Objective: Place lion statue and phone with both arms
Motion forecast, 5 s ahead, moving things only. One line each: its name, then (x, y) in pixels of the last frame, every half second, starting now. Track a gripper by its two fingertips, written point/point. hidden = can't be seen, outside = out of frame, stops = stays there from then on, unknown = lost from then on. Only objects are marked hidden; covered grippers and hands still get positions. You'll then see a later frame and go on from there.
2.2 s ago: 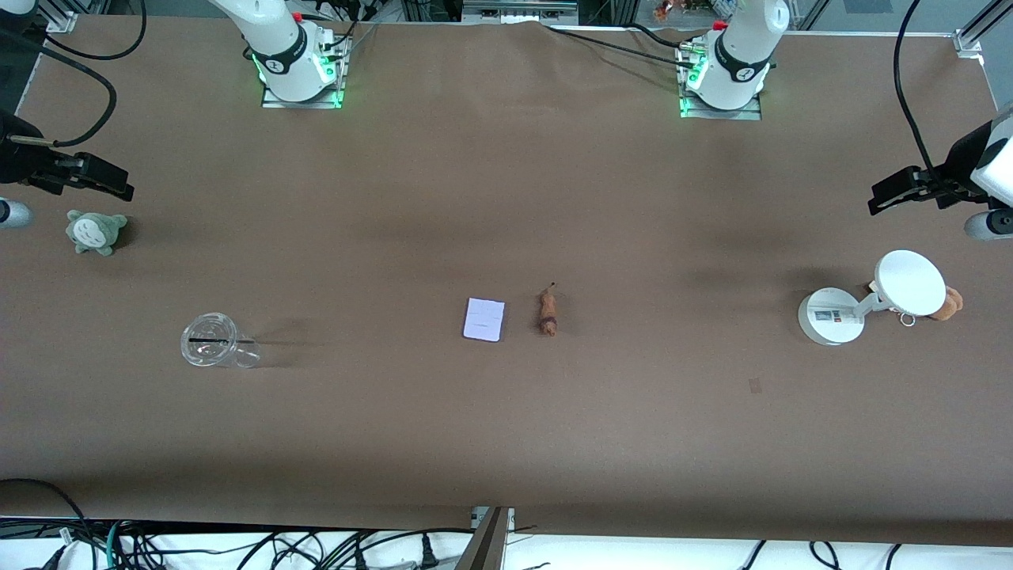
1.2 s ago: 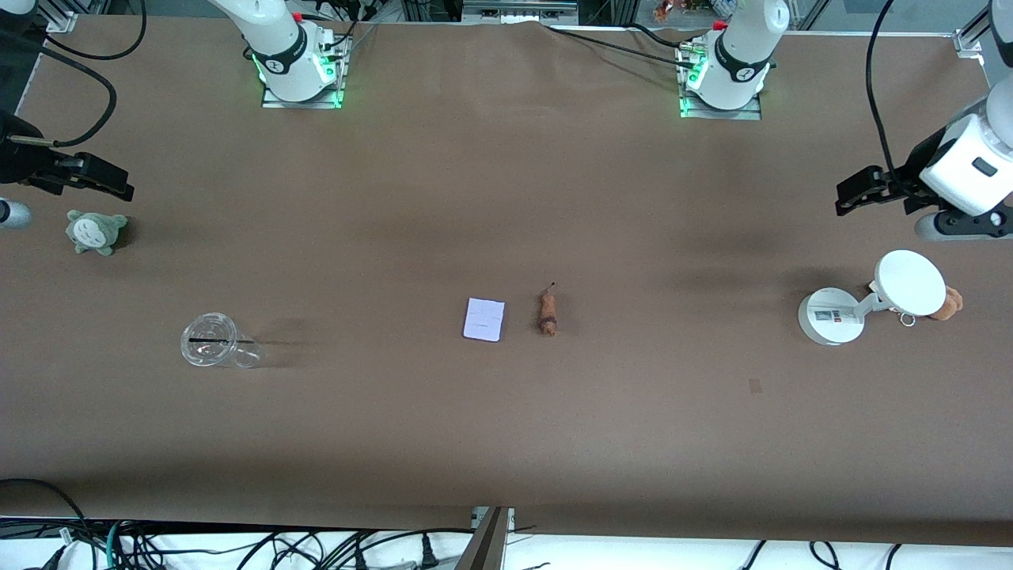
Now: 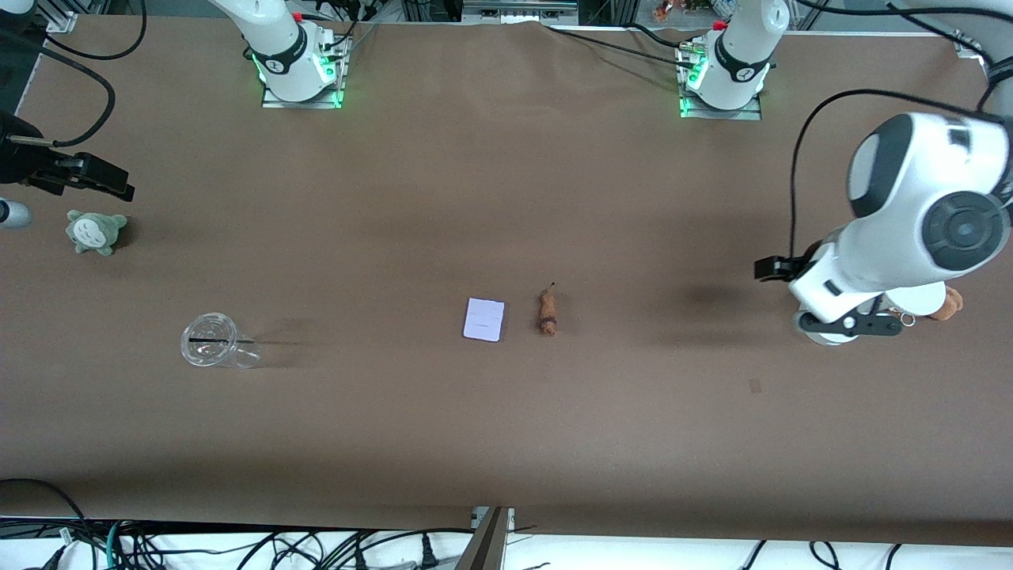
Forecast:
small brown lion statue: (548, 312) (548, 312) (548, 312) hidden hidden hidden hidden hidden (719, 318) (732, 322) (753, 334)
robot's left gripper: (764, 275)/(820, 278) (660, 307)/(709, 301) (542, 308)/(585, 295) (519, 319)/(560, 307) (521, 324)/(560, 313) (521, 322)/(558, 311) (533, 324)/(555, 317) (578, 342)/(595, 339) (676, 345)/(695, 342) (719, 327)/(738, 324) (749, 361)/(766, 358)
robot's right gripper: (65, 190)/(129, 195) (64, 190)/(128, 196) (64, 190)/(127, 196) (69, 194)/(132, 200) (90, 210)/(151, 216) (95, 215)/(155, 217) (100, 218)/(159, 220) (150, 241)/(206, 243) (297, 288)/(346, 296) (421, 306)/(464, 316) (450, 322)/(491, 330)

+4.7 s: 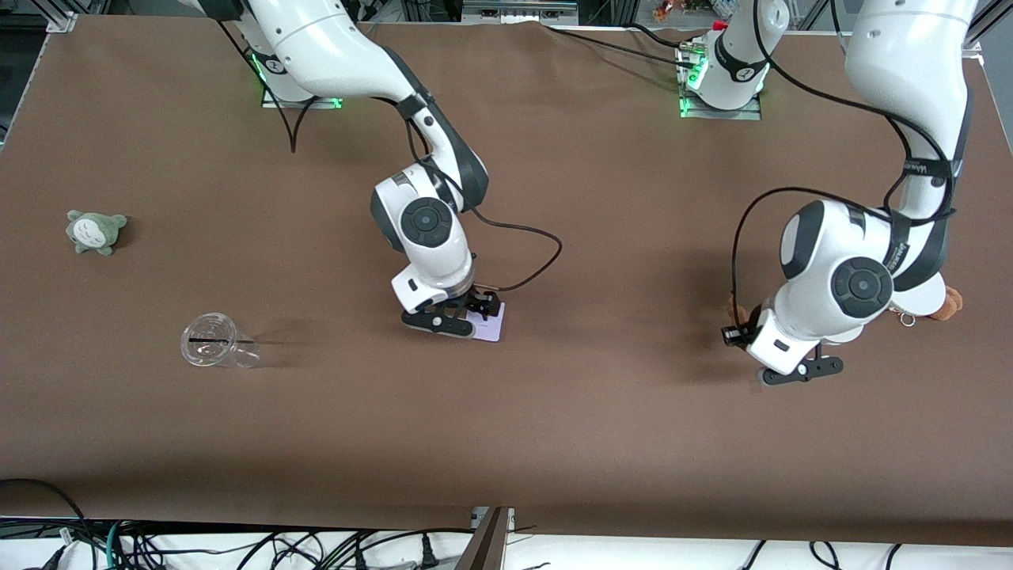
small brown lion statue: (741, 325) (761, 340) (760, 347) stops
lavender folded phone: (484, 320) (484, 320) (484, 320) (484, 320) (481, 321) (409, 342) (338, 358) (311, 357) (298, 356) stops
robot's left gripper: (729, 340)/(747, 337) (756, 364)/(772, 360) (753, 368)/(770, 365) (750, 367)/(766, 364) (739, 367)/(778, 362) (741, 368)/(785, 364) (751, 329)/(802, 325) (810, 281)/(867, 272) (882, 261)/(940, 254) (880, 246)/(939, 240) (847, 246)/(907, 244)
robot's right gripper: (441, 308)/(483, 316) (453, 326)/(494, 333) (465, 323)/(505, 330) (468, 325)/(503, 330) (468, 326)/(503, 331) (398, 347)/(435, 351) (313, 366)/(351, 365) (291, 365)/(328, 363) (276, 364)/(312, 362) stops

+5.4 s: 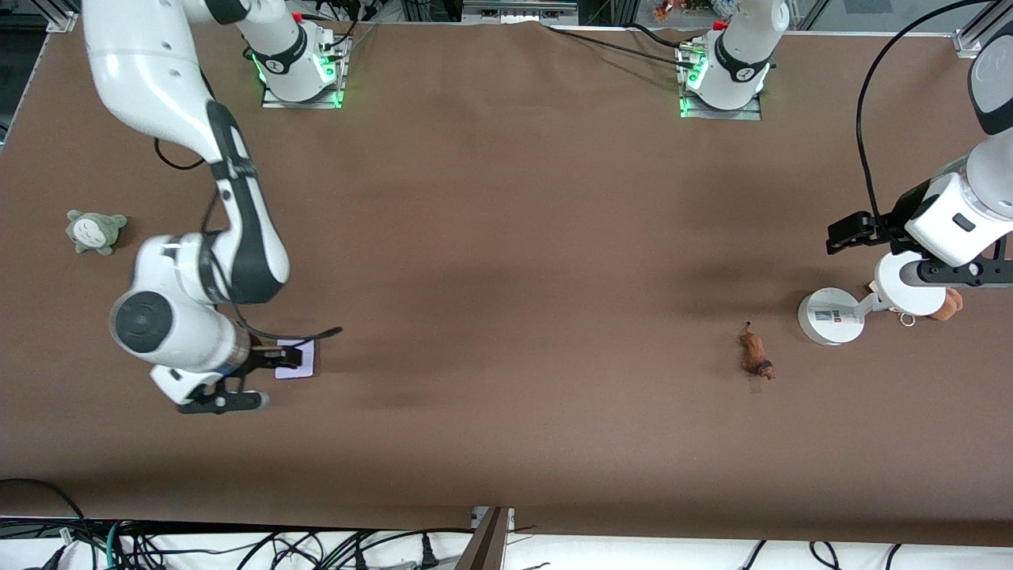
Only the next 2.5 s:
robot's left gripper: (830, 248)/(889, 249) (817, 239)/(879, 240) (830, 237)/(893, 234) (872, 241)/(938, 233) (862, 262)/(926, 254) (875, 280)/(938, 271)
robot's right gripper: (246, 367)/(293, 364) (162, 303)/(218, 304) (112, 243)/(173, 246) (77, 190)/(144, 191) stops

